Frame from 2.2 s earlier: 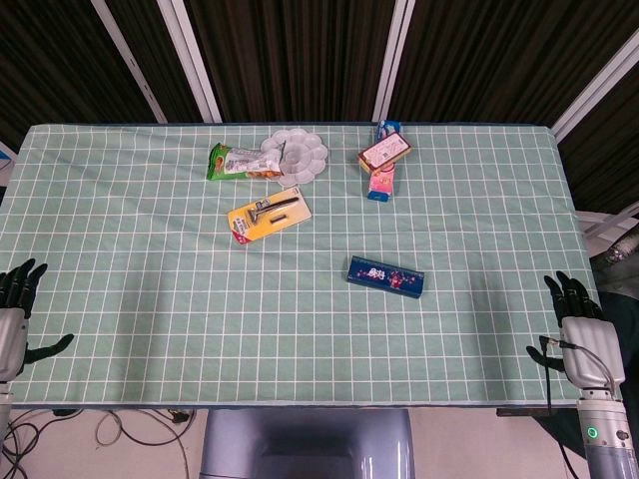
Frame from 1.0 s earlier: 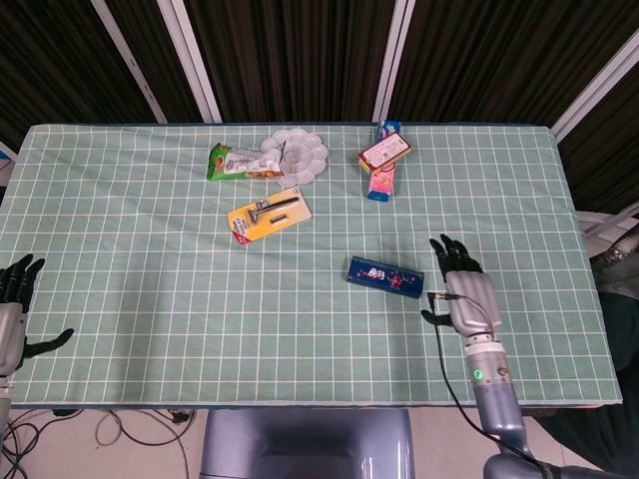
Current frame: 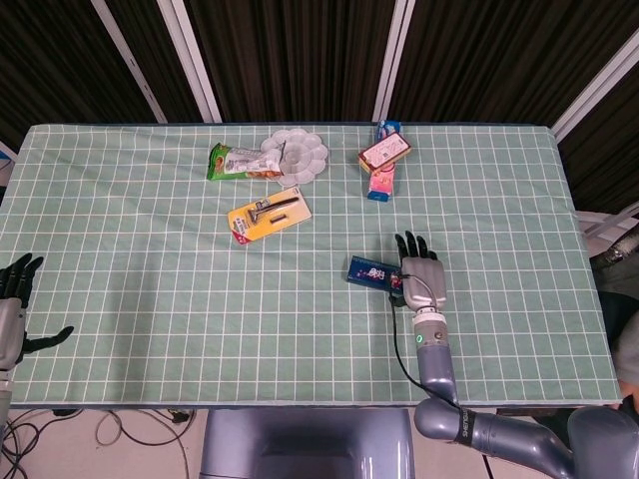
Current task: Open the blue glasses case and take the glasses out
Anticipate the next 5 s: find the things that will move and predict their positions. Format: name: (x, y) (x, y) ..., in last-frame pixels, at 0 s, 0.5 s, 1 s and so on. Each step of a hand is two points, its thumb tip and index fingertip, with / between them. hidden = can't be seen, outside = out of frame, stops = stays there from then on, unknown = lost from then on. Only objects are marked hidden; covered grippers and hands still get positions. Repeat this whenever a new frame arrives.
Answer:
right robot hand: (390, 296)/(395, 235) (403, 290)/(407, 229) (388, 290)/(389, 233) (371, 291)/(367, 243) (360, 291)/(354, 252) (361, 291)/(354, 255) (364, 290)/(357, 258) (365, 290)/(358, 259) (369, 287)/(362, 256) (377, 279)/(370, 244) (383, 264)/(380, 217)

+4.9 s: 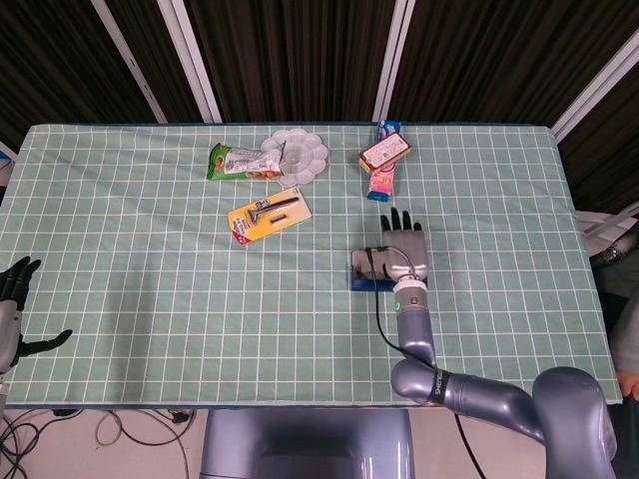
blue glasses case: (389, 270) (387, 262) (387, 262) (384, 265) (386, 275) (391, 290) (393, 293) (394, 294) (405, 301) (423, 311) (432, 312)
thin-framed glasses: (387, 277) (387, 277) (387, 277) (386, 280) (394, 287) (408, 295) (410, 296) (412, 297) (419, 298) (434, 298) (440, 298)
right robot hand: (385, 261)/(382, 216) (371, 272)/(370, 221) (378, 298)/(378, 260) (369, 309)/(368, 276) (379, 317)/(380, 287) (403, 323)/(407, 296) (410, 310)/(412, 262) (408, 306)/(412, 259) (431, 317)/(440, 257) (459, 315)/(472, 254) (469, 306)/(485, 246)

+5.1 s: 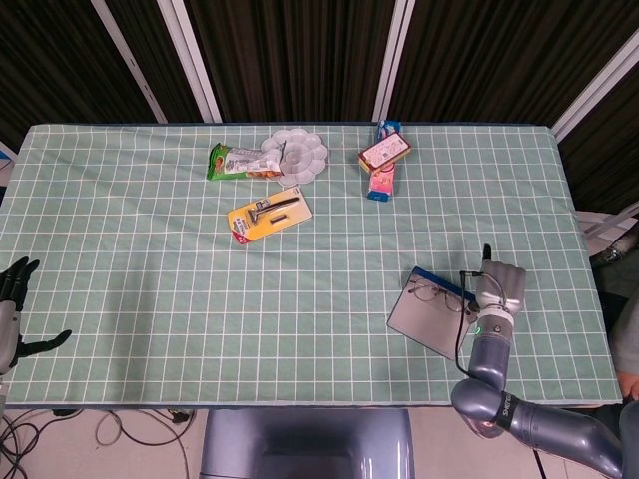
right robot hand: (470, 304)/(486, 244) (468, 295)/(485, 237) (459, 285)/(475, 226) (447, 278)/(462, 220) (438, 283)/(446, 242) (436, 282)/(437, 255) (435, 280)/(432, 257) (436, 281)/(434, 261) (436, 282)/(435, 263) stops

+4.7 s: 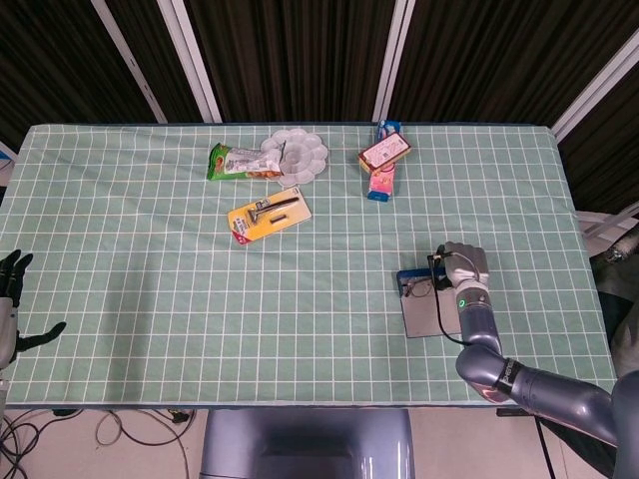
blue glasses case: (434, 301) (435, 302) (432, 302) (425, 292) (417, 285) (411, 278) (409, 275) (411, 277) stops
thin-framed glasses: (436, 286) (436, 286) (434, 286) (428, 276) (419, 269) (413, 266) (413, 277) (421, 318) stops
right robot hand: (436, 281)/(436, 265) (437, 281)/(437, 265) (436, 280)/(435, 265) (431, 272)/(430, 255) (424, 268)/(421, 249) (418, 263)/(415, 244) (416, 261)/(414, 241) (416, 263)/(417, 236) (413, 268)/(424, 218) (415, 278)/(417, 250) (428, 312)/(428, 290)

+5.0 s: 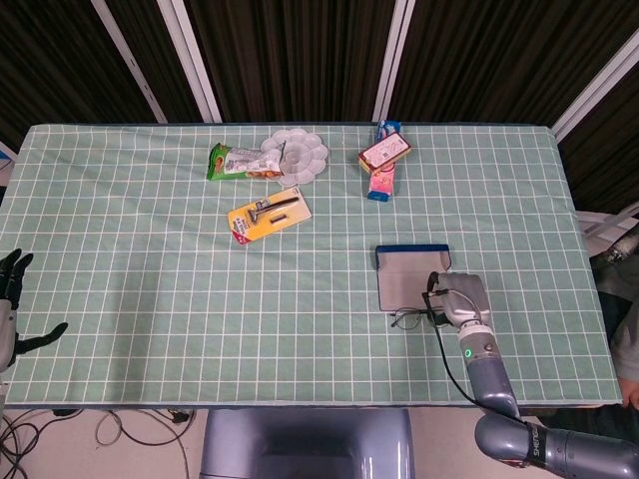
thin-framed glasses: (421, 318) (421, 318) (421, 318) (421, 318) (422, 318) (423, 317) (421, 314) (415, 308) (387, 307) (340, 316) (328, 325)
right robot hand: (428, 312)/(428, 290) (426, 316)/(425, 297) (426, 318)/(425, 302) (427, 319)/(426, 305) (427, 319)/(426, 308) (427, 318)/(426, 309) (424, 315)/(423, 307) (418, 309)/(417, 301) (391, 308)/(390, 300) (344, 317)/(343, 309) (328, 331)/(327, 299)

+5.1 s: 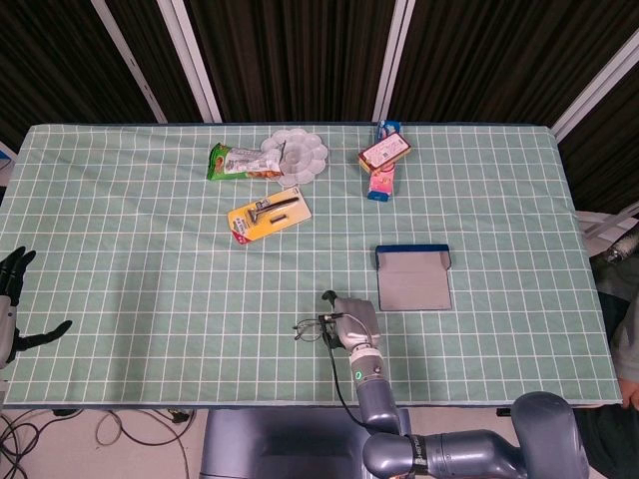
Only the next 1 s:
left robot hand: (71, 321)/(36, 251) (71, 322)/(35, 252) (73, 331)/(46, 260)
right robot hand: (324, 333)/(323, 296) (353, 317)/(353, 264) (468, 336)/(474, 262)

